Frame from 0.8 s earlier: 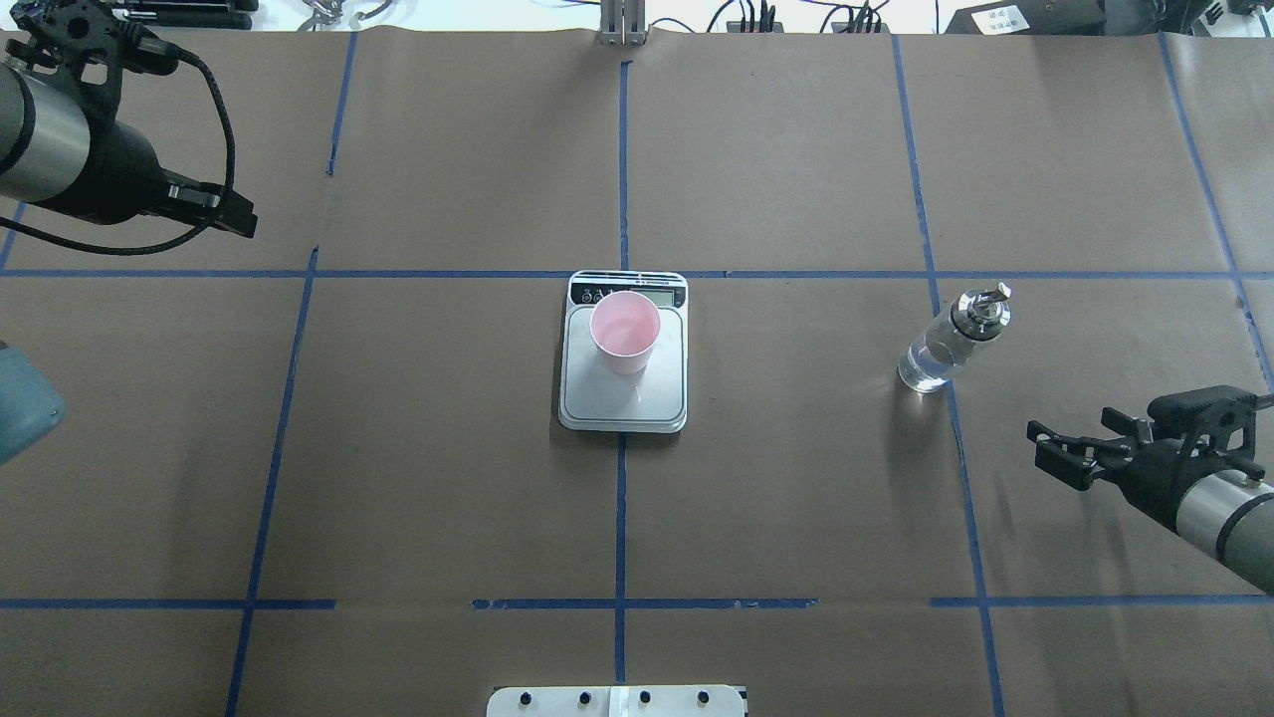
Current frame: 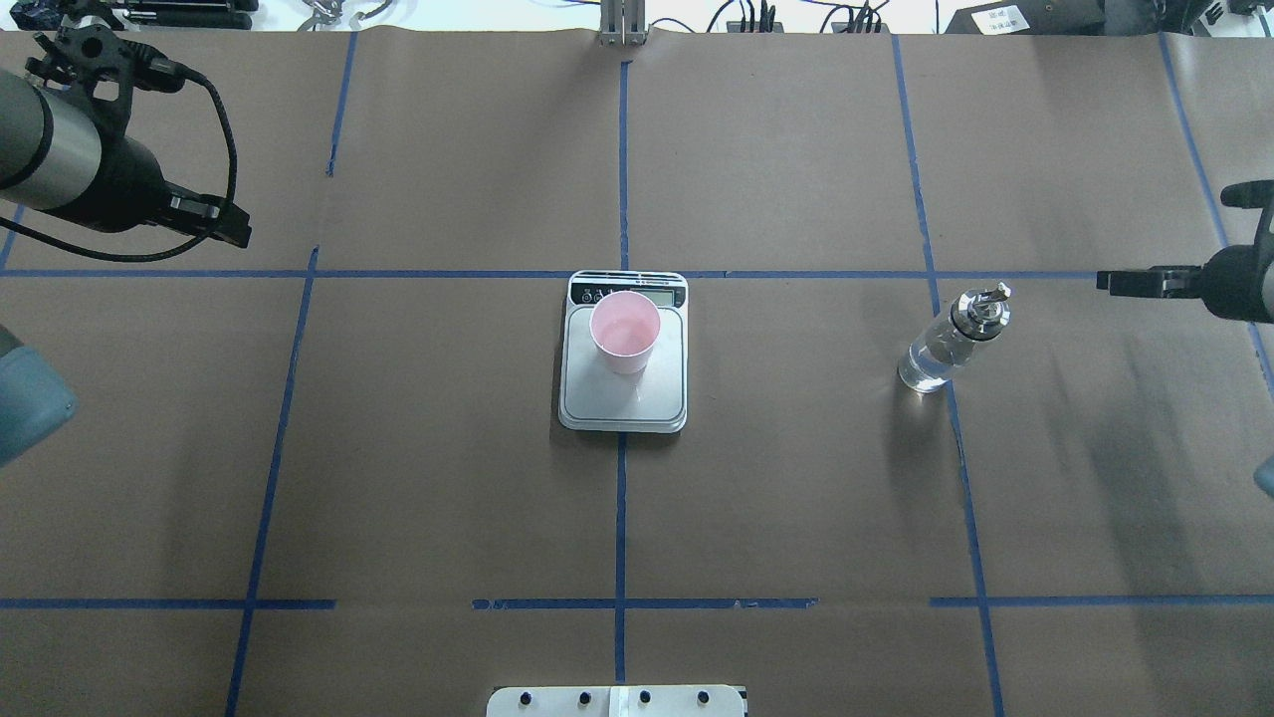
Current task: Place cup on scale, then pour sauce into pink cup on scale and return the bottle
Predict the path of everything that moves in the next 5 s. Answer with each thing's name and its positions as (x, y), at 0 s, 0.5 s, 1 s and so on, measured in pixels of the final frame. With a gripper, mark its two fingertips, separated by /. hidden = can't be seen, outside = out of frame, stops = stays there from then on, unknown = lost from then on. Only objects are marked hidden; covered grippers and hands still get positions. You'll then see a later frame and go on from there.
robot's left gripper: (190, 224)/(242, 236) (127, 205)/(175, 220) outside/(20, 206) outside outside outside outside outside outside outside outside
robot's right gripper: (1100, 281)/(1164, 278) (1211, 242)/outside outside outside outside outside outside outside outside outside outside

